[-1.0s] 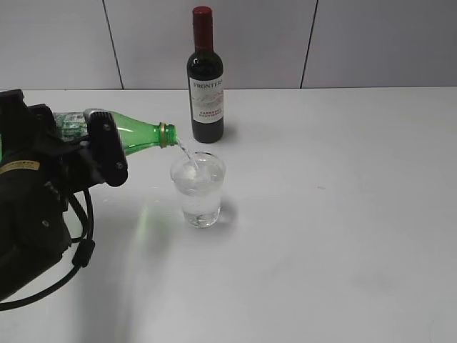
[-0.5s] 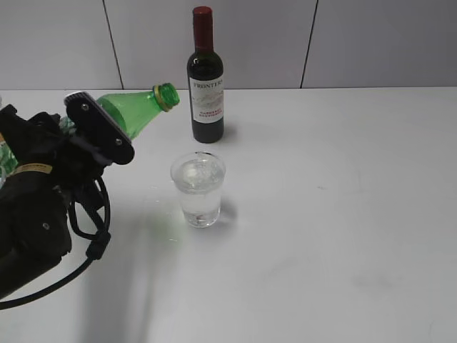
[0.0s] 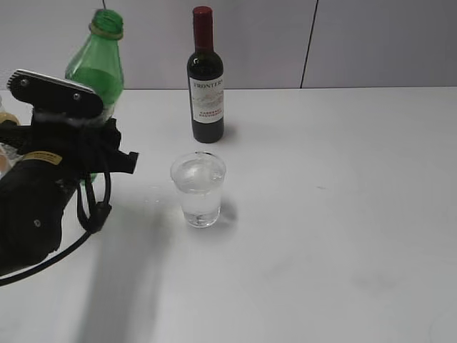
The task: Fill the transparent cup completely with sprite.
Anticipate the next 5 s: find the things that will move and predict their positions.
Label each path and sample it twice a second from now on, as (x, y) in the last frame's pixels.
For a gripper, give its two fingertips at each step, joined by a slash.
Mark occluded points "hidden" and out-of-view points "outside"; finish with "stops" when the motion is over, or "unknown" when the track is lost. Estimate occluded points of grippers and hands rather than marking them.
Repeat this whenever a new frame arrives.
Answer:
green Sprite bottle: (90, 105) (81, 84) (107, 91) (120, 96) (125, 98) (130, 100) stops
robot's left gripper: (56, 121)/(92, 131) (68, 97)/(101, 97) (96, 103)/(124, 103) (101, 112)/(128, 114) (113, 106)/(139, 110) (116, 112)/(141, 116) (111, 113)/(148, 118) (97, 120)/(137, 126) (85, 123)/(124, 132) (77, 118)/(115, 134) (83, 151)/(116, 168)

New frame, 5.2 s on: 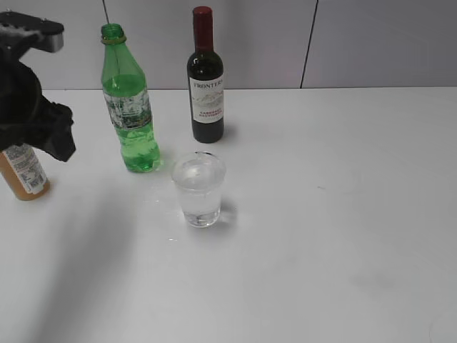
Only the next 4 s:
robot's left gripper: (49, 139)/(85, 153) outside/(12, 124) outside outside outside stops

